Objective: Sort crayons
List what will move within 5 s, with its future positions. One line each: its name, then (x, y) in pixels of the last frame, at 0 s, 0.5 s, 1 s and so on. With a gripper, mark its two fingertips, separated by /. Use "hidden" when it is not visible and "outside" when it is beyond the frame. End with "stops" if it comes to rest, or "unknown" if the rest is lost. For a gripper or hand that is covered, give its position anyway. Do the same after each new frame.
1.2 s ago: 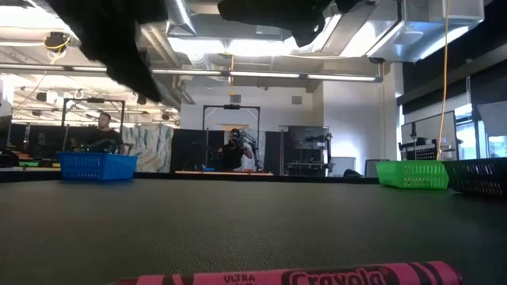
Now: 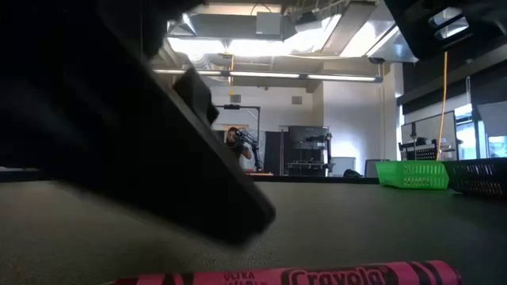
pink Crayola crayon: (283, 283) (288, 283) (285, 273) (180, 107) (131, 79) hidden hidden hidden hidden hidden hidden
left gripper: (247, 237)/(271, 214) (277, 283)/(284, 256) (268, 283)/(260, 250) (160, 108)/(165, 103) (113, 97)/(114, 94) (99, 125)/(95, 123) (103, 127)/(99, 126) (105, 128)/(95, 126) (126, 125)/(118, 123) (175, 107)/(171, 104) (154, 97)/(151, 94)
right gripper: outside outside outside outside outside (276, 81)/(270, 71) (229, 117)/(224, 109) (232, 121)/(226, 112) (239, 126)/(234, 118) (265, 131)/(259, 124) (297, 116)/(293, 109)

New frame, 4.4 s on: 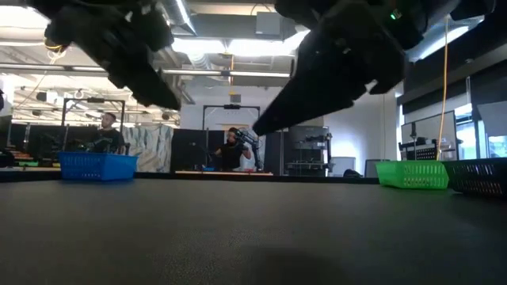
left gripper: (179, 108)/(175, 106) (159, 99)/(155, 96) (138, 90)/(135, 87) (132, 83)/(130, 80) (131, 77)/(128, 74) (129, 72)/(126, 68) (128, 67)/(125, 64) (127, 63)/(125, 60) stops
right gripper: (258, 135)/(253, 127) (291, 119)/(286, 112) (323, 104)/(320, 98) (348, 96)/(345, 91) (372, 90)/(369, 85) (395, 84)/(393, 79) (401, 81)/(398, 77) stops

